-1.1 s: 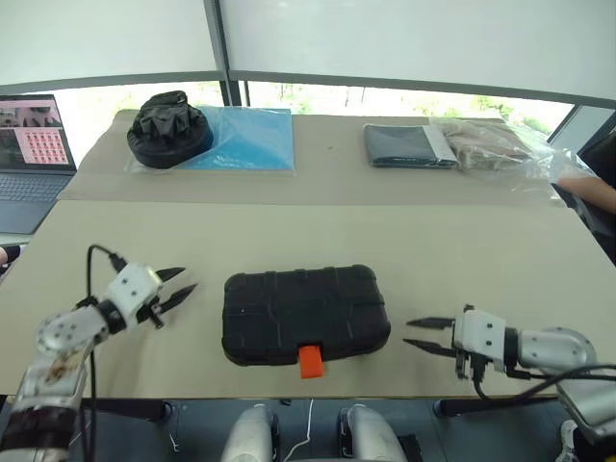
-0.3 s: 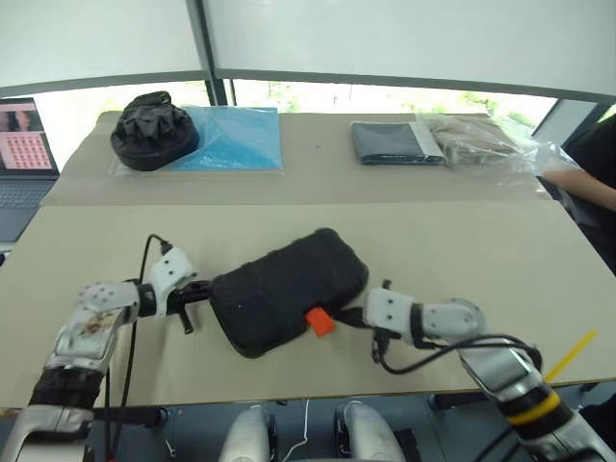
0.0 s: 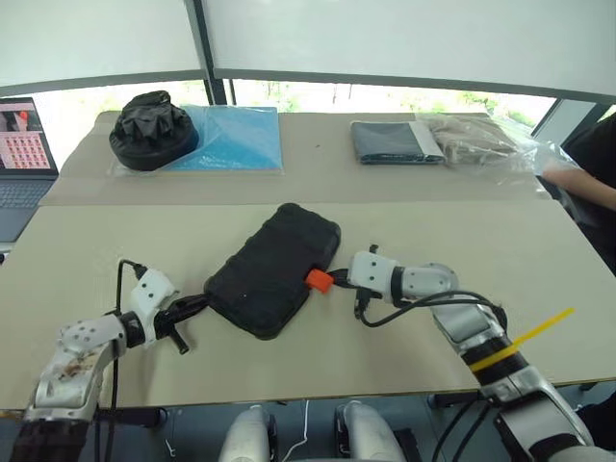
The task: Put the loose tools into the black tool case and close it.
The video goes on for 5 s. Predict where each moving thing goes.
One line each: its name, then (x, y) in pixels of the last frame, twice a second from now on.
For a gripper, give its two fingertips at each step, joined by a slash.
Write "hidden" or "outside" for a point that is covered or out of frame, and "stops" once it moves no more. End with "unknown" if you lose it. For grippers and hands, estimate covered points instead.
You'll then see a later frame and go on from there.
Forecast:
left gripper: (209, 295)/(209, 300) (232, 251)/(232, 255) (281, 248)/(281, 251) (279, 248)/(279, 251) (278, 248)/(278, 251) (276, 248)/(276, 251) stops
right gripper: (325, 274)/(325, 278) (340, 294)/(340, 296) (333, 283)/(333, 286) (334, 297)/(334, 300) (329, 297)/(329, 300) (320, 286)/(320, 289) (313, 285)/(313, 288) (309, 275)/(309, 279) (321, 285)/(321, 288) (315, 285)/(315, 288) (309, 286)/(309, 289)

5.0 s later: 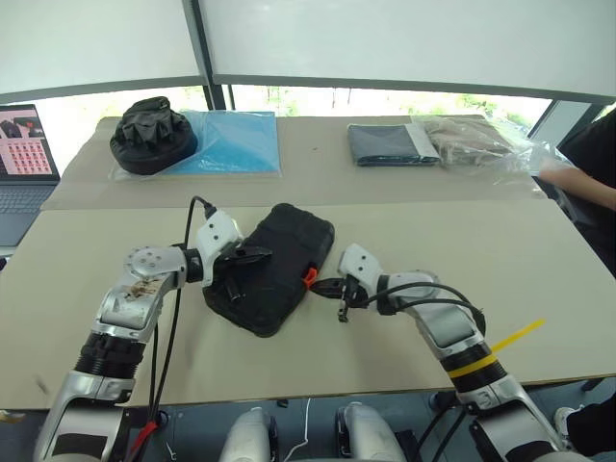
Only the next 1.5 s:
black tool case with orange latch: (269, 269) (262, 269) (253, 269) (253, 269)
left gripper: (272, 250)/(272, 253) (268, 251)/(269, 254) (242, 260)/(251, 273) (157, 294)/(183, 327)
right gripper: (309, 286)/(309, 289) (305, 280)/(305, 283) (315, 271)/(311, 285) (368, 272)/(358, 314)

